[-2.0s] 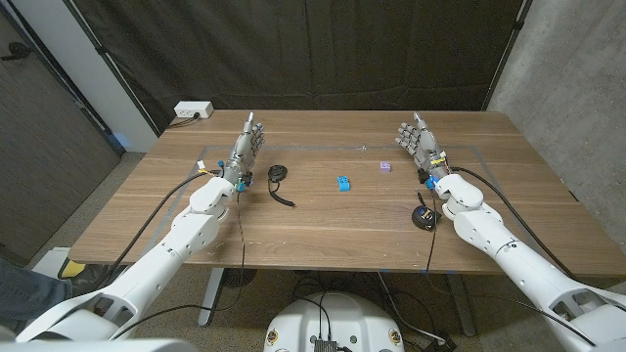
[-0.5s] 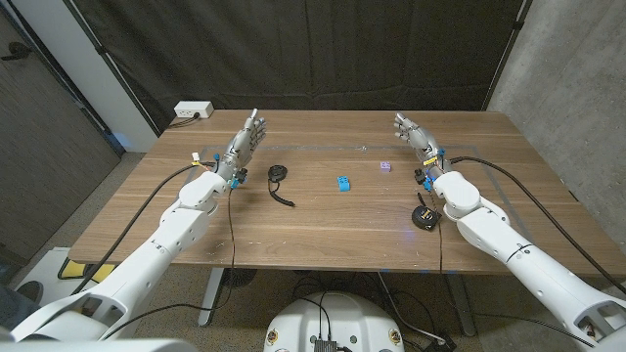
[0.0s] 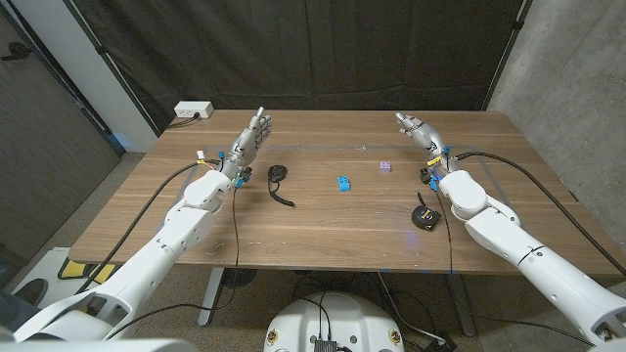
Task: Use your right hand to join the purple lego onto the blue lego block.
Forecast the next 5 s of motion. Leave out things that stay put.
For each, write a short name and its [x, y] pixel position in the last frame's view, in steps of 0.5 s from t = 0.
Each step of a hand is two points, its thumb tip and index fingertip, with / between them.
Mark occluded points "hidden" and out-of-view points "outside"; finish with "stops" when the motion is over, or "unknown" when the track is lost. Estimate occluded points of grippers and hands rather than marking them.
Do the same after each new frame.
right robot hand: [397, 114]/[398, 117] [394, 119]/[400, 115] [390, 126]/[397, 116] [384, 134]/[391, 120] [380, 142]/[385, 126] [381, 149]/[383, 133] [382, 156]/[383, 140] [381, 163]/[384, 147] [381, 166]/[384, 152] [381, 168]/[383, 156] [381, 170]/[381, 159]

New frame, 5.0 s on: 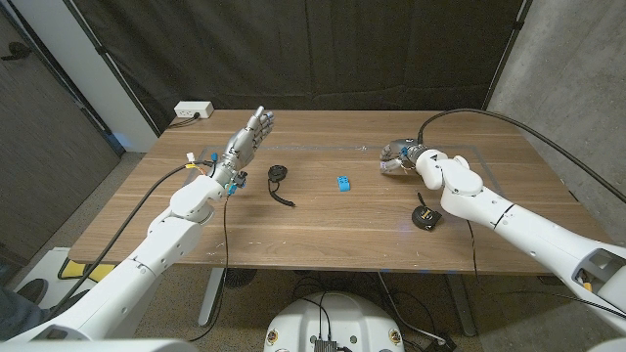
purple lego block: [385, 166] [385, 166] [385, 166] [385, 166] [384, 164] [380, 161] [376, 157] [368, 157] [361, 160] [354, 163] [347, 166]
left robot hand: [261, 108]/[271, 112] [261, 107]/[271, 112] [261, 106]/[271, 112] [261, 106]/[271, 112] [261, 106]/[271, 112] [260, 106]/[269, 112] [258, 107]/[268, 112] [255, 107]/[265, 114] [252, 109]/[263, 116] [249, 110]/[261, 118] [246, 110]/[259, 118]
right robot hand: [381, 170]/[381, 159] [383, 170]/[381, 162] [384, 171]/[382, 163] [384, 171]/[382, 163] [383, 169]/[381, 161] [380, 166]/[377, 157] [377, 162]/[373, 153] [371, 162]/[365, 153] [363, 164]/[357, 155] [356, 167]/[351, 158] [349, 171]/[344, 161]

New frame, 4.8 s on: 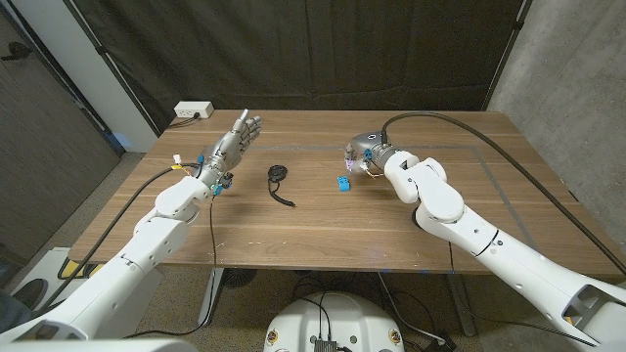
purple lego block: [350, 164] [341, 168] [341, 170] stops
right robot hand: [352, 169]/[347, 159] [344, 173]/[338, 163] [342, 176]/[338, 165] stops

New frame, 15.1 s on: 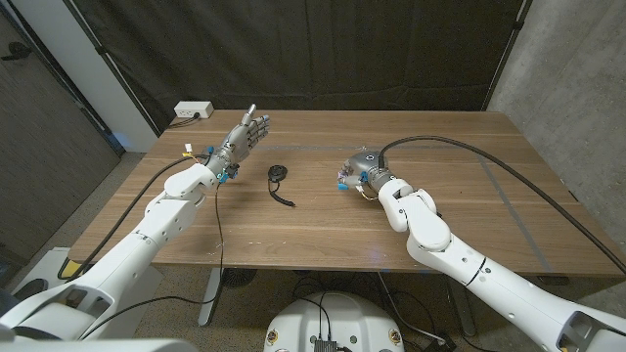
right robot hand: [342, 181]/[341, 173] [341, 178]/[341, 172] [340, 177]/[340, 171] [338, 176]/[340, 171] [338, 177]/[340, 172] [338, 178]/[340, 173] [338, 179]/[340, 174] [338, 179]/[340, 174] [338, 179]/[340, 174] [340, 181]/[341, 174] [344, 168]/[344, 160]

